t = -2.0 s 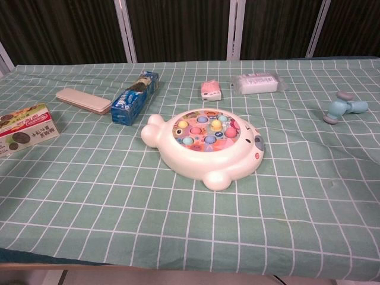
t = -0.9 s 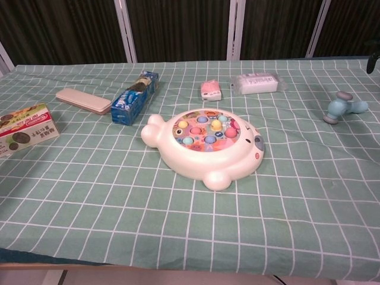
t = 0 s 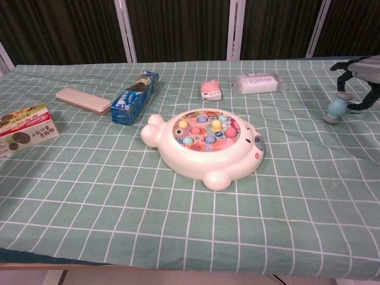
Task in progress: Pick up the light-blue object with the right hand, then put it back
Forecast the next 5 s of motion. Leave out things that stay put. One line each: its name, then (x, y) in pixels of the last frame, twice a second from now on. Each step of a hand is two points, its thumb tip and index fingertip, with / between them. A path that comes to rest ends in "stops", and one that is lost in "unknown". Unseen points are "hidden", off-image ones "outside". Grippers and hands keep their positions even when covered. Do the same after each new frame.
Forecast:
light-blue toy hammer: (344, 107) (344, 107) (344, 107) (344, 107) (345, 107) (346, 107) (345, 108) (341, 104) (333, 90) (291, 79) (242, 81)
five-fingered robot hand: (348, 106)/(341, 93) (347, 109)/(340, 93) (346, 110)/(337, 93) (346, 110)/(337, 92) (346, 110)/(338, 92) (345, 110)/(338, 93) (345, 111)/(338, 95) (340, 108)/(334, 91) (331, 95)/(327, 76) (290, 86)/(284, 64) (242, 89)/(225, 66)

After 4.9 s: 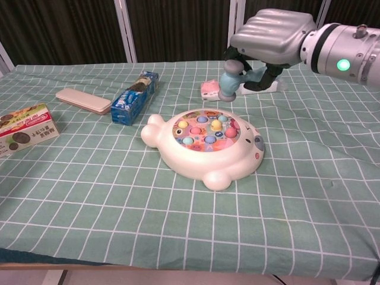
light-blue toy hammer: (245, 78) (230, 96) (237, 97) (252, 100) (262, 109) (291, 94) (322, 89) (342, 107) (341, 116) (347, 117) (349, 118)
five-fingered robot hand: (245, 85)/(229, 62) (230, 102)/(211, 81) (237, 103)/(219, 81) (251, 106)/(234, 83) (261, 116)/(245, 94) (289, 101)/(277, 77) (319, 95)/(312, 72) (338, 112)/(335, 91) (337, 121)/(334, 99) (341, 123)/(339, 102) (343, 124)/(350, 108)

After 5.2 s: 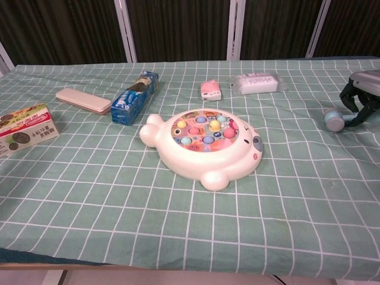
light-blue toy hammer: (350, 119) (350, 116) (353, 116) (357, 116) (359, 113) (360, 110) (361, 107) (360, 105) stops
five-fingered robot hand: (343, 124)/(354, 111) (341, 122)/(354, 109) (347, 121)/(359, 109) (355, 121)/(365, 110) (353, 117)/(367, 107) (357, 114)/(369, 103) (359, 112)/(368, 100) (359, 110)/(366, 96) (360, 107)/(366, 95) stops

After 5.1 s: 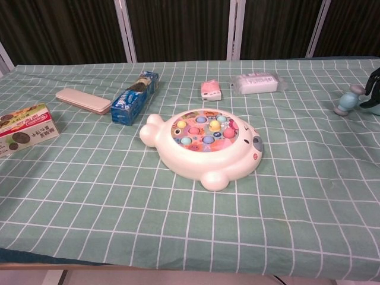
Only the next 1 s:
five-fingered robot hand: (360, 106)/(366, 94) (359, 108)/(364, 92) (359, 107)/(361, 89)

